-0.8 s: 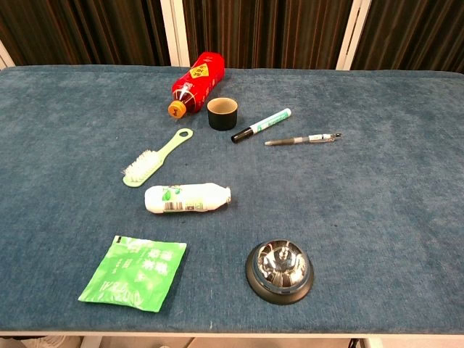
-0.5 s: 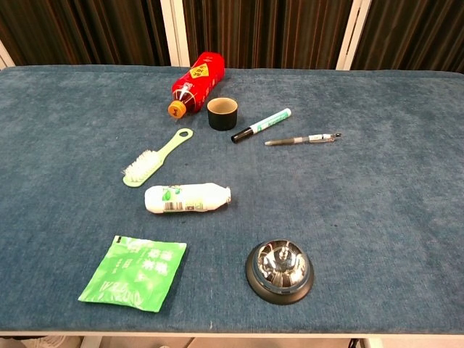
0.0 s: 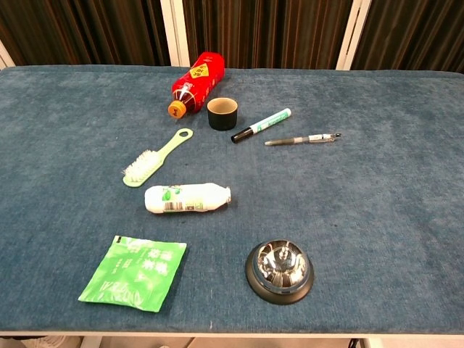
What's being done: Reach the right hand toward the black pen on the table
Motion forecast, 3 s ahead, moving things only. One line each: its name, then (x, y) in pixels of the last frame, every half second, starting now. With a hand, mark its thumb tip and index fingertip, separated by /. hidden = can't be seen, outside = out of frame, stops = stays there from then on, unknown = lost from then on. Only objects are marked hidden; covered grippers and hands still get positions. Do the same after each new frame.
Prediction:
five-fingered robot hand: outside (463, 131)/(439, 112) (353, 133)/(342, 113) (324, 136)/(319, 126) (318, 144)/(314, 133) (313, 144)/(311, 137) (312, 144)/(312, 136)

